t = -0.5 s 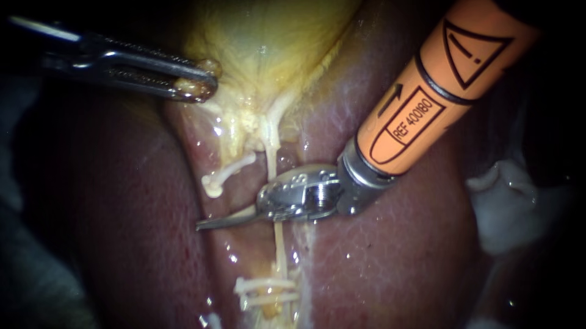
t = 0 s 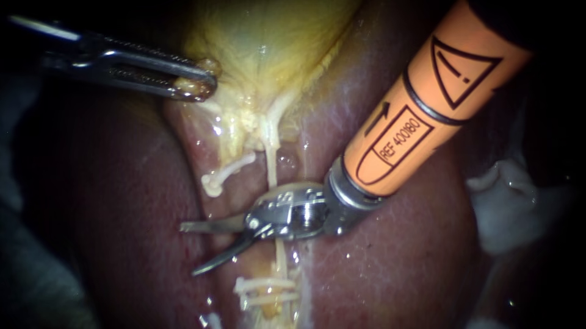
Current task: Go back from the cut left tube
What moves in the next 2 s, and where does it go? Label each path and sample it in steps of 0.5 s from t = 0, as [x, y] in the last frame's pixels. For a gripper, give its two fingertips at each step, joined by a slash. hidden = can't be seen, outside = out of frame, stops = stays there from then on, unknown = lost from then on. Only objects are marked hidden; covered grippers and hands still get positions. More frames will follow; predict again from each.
yellow-green gallbladder: [268, 57] [268, 57] [268, 57] [273, 61] [277, 65]
left gripper: [216, 83]/[218, 72] [214, 81]/[216, 70] [213, 80]/[215, 69] [228, 94]/[231, 83] [243, 108]/[247, 96]
right gripper: [179, 227]/[193, 273] [225, 233]/[233, 283] [329, 195]/[331, 250] [350, 182]/[351, 237] [372, 169]/[371, 224]

